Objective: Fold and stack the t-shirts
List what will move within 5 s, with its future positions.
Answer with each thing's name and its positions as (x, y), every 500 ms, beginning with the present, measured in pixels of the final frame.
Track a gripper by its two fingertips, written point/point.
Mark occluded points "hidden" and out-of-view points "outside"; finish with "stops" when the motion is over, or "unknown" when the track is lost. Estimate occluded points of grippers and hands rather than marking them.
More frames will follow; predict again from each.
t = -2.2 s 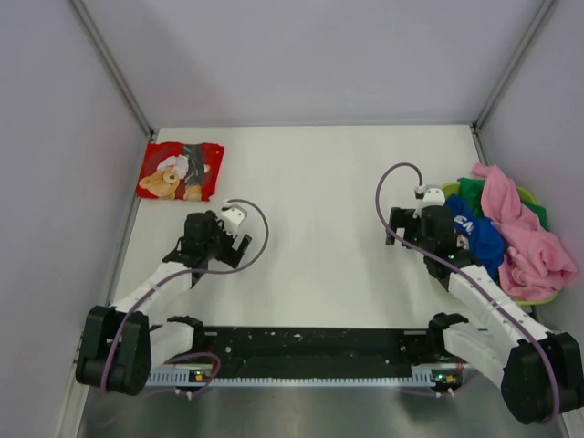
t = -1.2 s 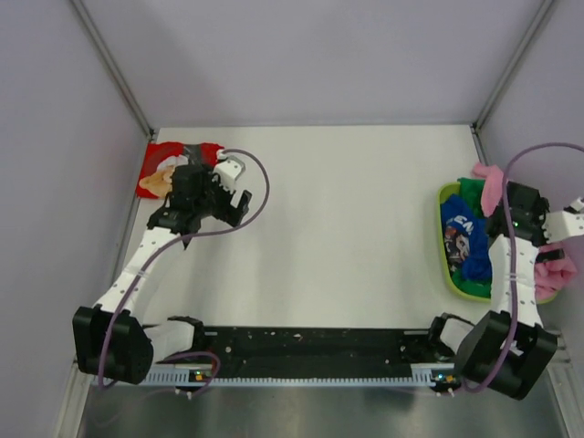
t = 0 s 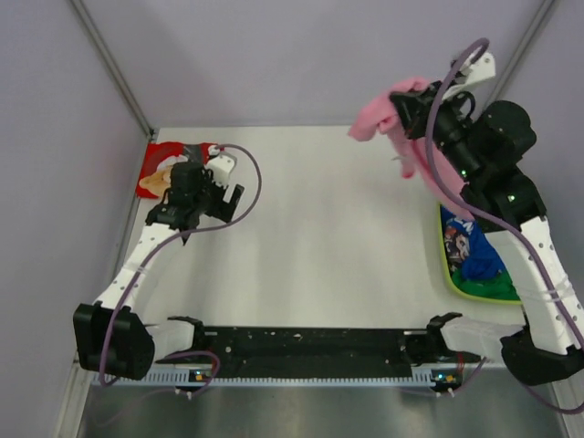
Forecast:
pink t-shirt: (422, 146) (354, 163) (318, 191) (288, 213) (288, 212) (287, 201) (287, 198) (289, 202) (297, 213) (303, 228) (297, 232)
robot's left gripper: (206, 191)/(234, 205) (164, 189)/(196, 194) (186, 202)/(213, 216) (172, 216)/(200, 224) (189, 223)/(208, 234) (250, 273)/(254, 299) (249, 251)/(257, 276) (258, 245)/(267, 267) (244, 236)/(244, 236) (235, 264)/(238, 277) (223, 263)/(228, 280)
robot's right gripper: (396, 92)/(398, 91) (324, 137)/(326, 136) (346, 155)/(373, 150) (266, 223)/(275, 205) (272, 208)/(273, 207) (289, 170)/(290, 170) (294, 180)/(295, 179) (298, 183)/(299, 182) (331, 195)/(333, 194) (369, 259)/(382, 254) (321, 251)/(333, 242)

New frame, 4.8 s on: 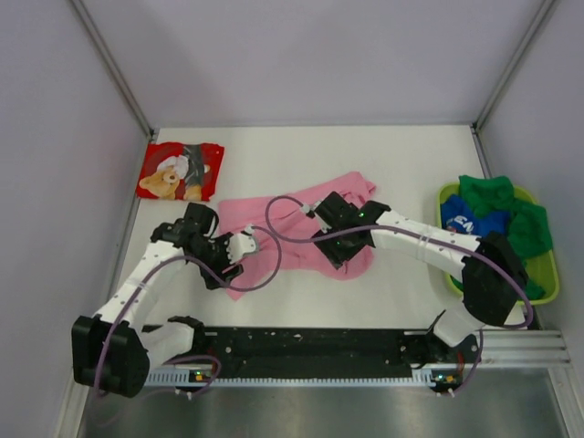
pink t-shirt: (297, 232) (297, 232) (299, 231) (300, 231) (303, 232) (311, 222) (315, 214) (305, 193) (336, 123) (323, 170) (308, 226)
robot's left gripper: (224, 267)/(229, 286) (226, 283)/(231, 301) (234, 287)/(238, 303) (226, 276)/(226, 276) (215, 245)/(215, 245) (170, 157)/(170, 157) (151, 161)/(151, 161) (178, 124)/(178, 124) (161, 60)/(161, 60) (203, 189)/(203, 189) (197, 274)/(197, 274)
robot's right gripper: (335, 263)/(349, 250) (290, 239)/(300, 232) (299, 235)/(301, 233) (317, 222)/(318, 221) (351, 214)/(352, 213) (405, 151)/(406, 151) (443, 140)/(444, 139) (423, 95)/(425, 95) (496, 23)/(498, 23) (410, 217)/(411, 216) (397, 287)/(397, 286)

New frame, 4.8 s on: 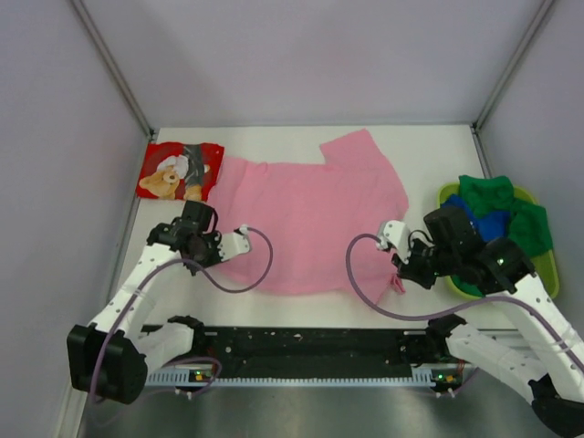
pink t-shirt: (310, 221) (305, 233) (303, 228) (303, 224) (303, 222) (303, 222) (303, 222) (304, 220) (305, 222) (305, 226) (304, 230)
robot's left gripper: (202, 263)/(202, 263) (203, 265)/(203, 265) (204, 248)/(204, 248) (200, 242)/(200, 242) (196, 236)/(201, 240) (194, 218)/(202, 229) (207, 253)/(211, 267) (207, 255)/(207, 255) (195, 247)/(195, 247) (194, 249)/(194, 249) (195, 256)/(195, 256)
robot's right gripper: (399, 274)/(400, 273) (386, 261)/(386, 260) (381, 223)/(381, 221) (381, 214)/(381, 212) (379, 214)/(383, 207) (386, 208)/(402, 207) (376, 278)/(387, 281) (381, 273)/(383, 273) (394, 280)/(395, 281) (388, 273)/(405, 282) (394, 298)/(396, 299)

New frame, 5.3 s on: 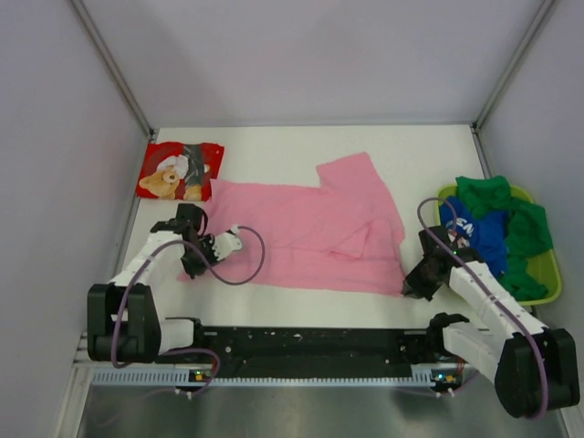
pink t-shirt: (303, 233) (304, 236) (304, 238) (305, 239) (305, 239) (305, 239) (305, 238) (305, 238) (305, 238) (305, 238) (305, 245)
robot's left gripper: (202, 273)/(202, 273) (196, 272)/(201, 283) (284, 242)/(284, 245) (356, 253)/(356, 262) (356, 258)/(356, 262) (353, 251)/(353, 251) (332, 223)/(334, 225) (305, 219)/(311, 229) (221, 271)/(225, 289) (198, 291)/(199, 294) (200, 287)/(200, 287)
robot's right gripper: (405, 293)/(406, 294) (408, 278)/(426, 293) (381, 247)/(382, 247) (388, 266)/(389, 266) (388, 265)/(389, 265) (386, 263)/(387, 263) (386, 261)/(387, 262) (391, 247)/(406, 254) (393, 281)/(411, 297) (405, 298)/(406, 299) (412, 303)/(413, 304)

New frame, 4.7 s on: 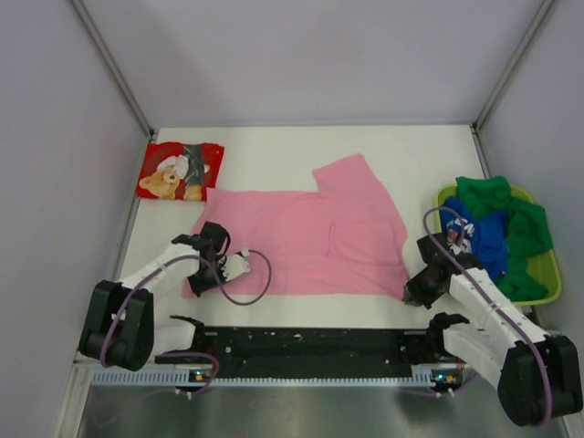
pink t-shirt: (305, 239) (305, 249) (306, 254) (306, 255) (306, 255) (306, 255) (306, 255) (302, 258) (302, 277) stops
robot's left gripper: (199, 292)/(199, 292) (200, 297)/(200, 297) (197, 251)/(208, 270) (195, 199)/(209, 204) (208, 195)/(220, 199) (217, 186)/(226, 197) (222, 208)/(223, 210) (214, 214)/(214, 214) (206, 269)/(206, 270) (193, 274)/(199, 289) (194, 277)/(194, 277)
robot's right gripper: (406, 300)/(407, 301) (415, 305)/(416, 306) (388, 262)/(414, 283) (367, 164)/(392, 166) (353, 171)/(373, 170) (357, 173)/(358, 173) (363, 163)/(365, 163) (376, 189)/(377, 188) (377, 261)/(378, 260) (378, 266)/(379, 266) (385, 276)/(386, 276)

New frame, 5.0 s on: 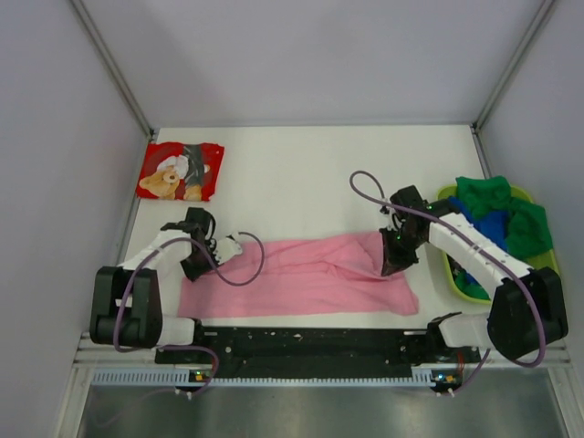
pink t-shirt: (300, 278) (295, 280) (291, 281) (291, 281) (291, 281) (291, 281) (291, 281) (291, 281) (299, 260) (305, 239) (305, 225)
robot's left gripper: (195, 278)/(195, 278) (190, 271)/(190, 271) (187, 252)/(194, 266) (186, 250)/(193, 263) (186, 252)/(193, 265) (182, 253)/(191, 266) (182, 253)/(190, 266) (182, 252)/(190, 265) (187, 252)/(192, 258) (188, 251)/(195, 258) (221, 251)/(224, 258)
robot's right gripper: (383, 274)/(385, 274) (392, 289)/(394, 289) (369, 260)/(382, 258) (350, 253)/(360, 250) (350, 258)/(353, 258) (343, 288)/(344, 288) (323, 311)/(329, 309) (340, 271)/(341, 271) (380, 258)/(381, 258) (374, 182)/(375, 182) (385, 202)/(386, 202)

